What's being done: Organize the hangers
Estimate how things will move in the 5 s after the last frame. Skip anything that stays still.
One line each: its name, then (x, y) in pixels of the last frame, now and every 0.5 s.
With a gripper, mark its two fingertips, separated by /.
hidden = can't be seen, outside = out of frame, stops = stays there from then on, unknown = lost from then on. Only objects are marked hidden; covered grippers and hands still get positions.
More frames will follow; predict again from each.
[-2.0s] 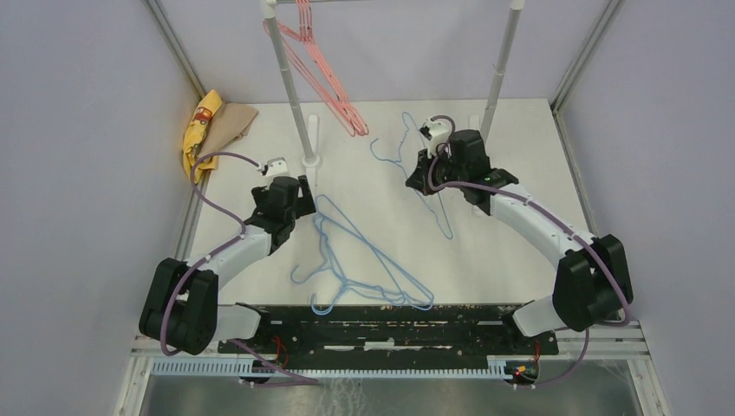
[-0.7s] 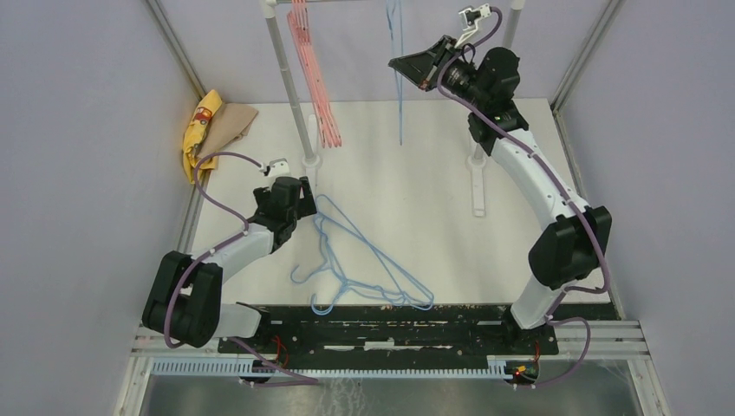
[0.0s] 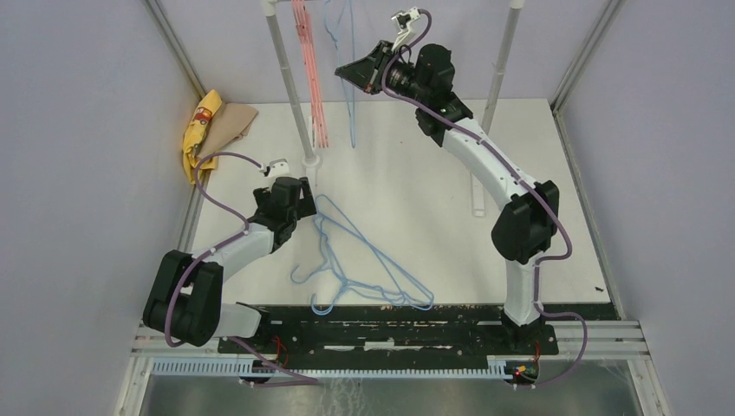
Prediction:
blue hanger: (363, 270) (363, 270) (363, 270) (363, 270) (363, 270) (363, 270) (363, 270) (363, 270) (363, 270) (366, 267) (375, 249)
robot's right gripper: (339, 69)/(339, 69) (344, 81)/(344, 81) (345, 80)/(345, 80) (344, 44)/(344, 44) (346, 56)/(348, 56) (376, 115)/(395, 113) (365, 256)/(375, 242) (360, 291)/(365, 278) (356, 300)/(360, 289) (358, 290)/(358, 290) (371, 271)/(371, 271)

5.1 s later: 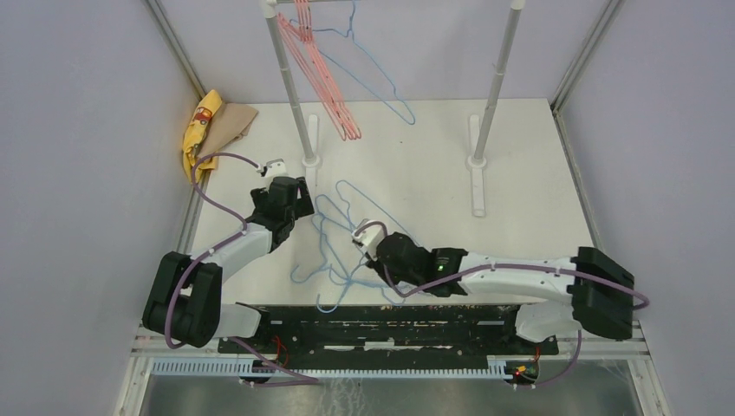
blue hanger: (377, 245) (427, 189) (434, 157) (433, 105) (414, 65) (406, 60) (399, 56) (387, 58) (377, 63) (382, 73) (381, 64)
robot's right gripper: (377, 265)/(377, 265) (416, 208)/(416, 208) (426, 181)/(426, 181) (419, 118)/(419, 118) (402, 59)/(402, 59) (393, 51)/(393, 51) (390, 38)/(390, 38) (373, 46)/(373, 46) (364, 58)/(372, 63) (402, 111)/(425, 112) (389, 240)/(406, 227)

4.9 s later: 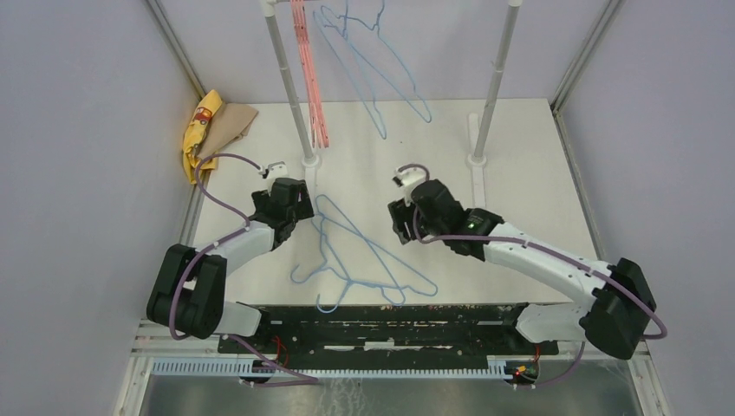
blue hanger: (366, 264) (366, 264) (366, 264) (371, 261) (397, 237) (426, 180) (420, 125) (412, 99) (404, 73) (387, 69) (382, 70)
robot's right gripper: (393, 228)/(412, 217) (369, 286)/(376, 273) (369, 288)/(372, 280) (368, 283)/(368, 283) (386, 252)/(386, 252) (422, 198)/(422, 198) (408, 114)/(408, 114) (400, 53)/(400, 53) (396, 59)/(396, 59) (415, 96)/(431, 101) (375, 248)/(391, 233)

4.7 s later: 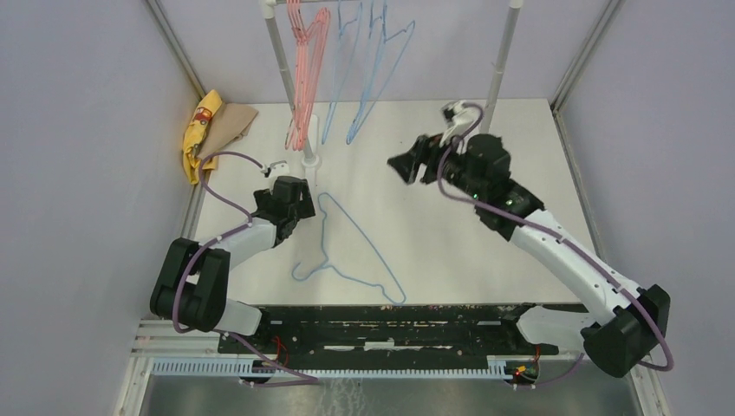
blue hanger: (349, 253) (349, 253) (349, 253) (349, 253) (348, 253) (372, 244) (390, 195) (404, 135) (417, 74) (418, 61) (419, 57)
robot's right gripper: (391, 159)/(411, 152) (363, 281)/(373, 263) (341, 270)/(346, 260) (331, 271)/(336, 261) (332, 272)/(337, 265) (347, 263)/(347, 263) (397, 212)/(397, 212) (417, 131)/(417, 131) (414, 55)/(414, 55) (416, 28)/(416, 28) (416, 35)/(417, 35)

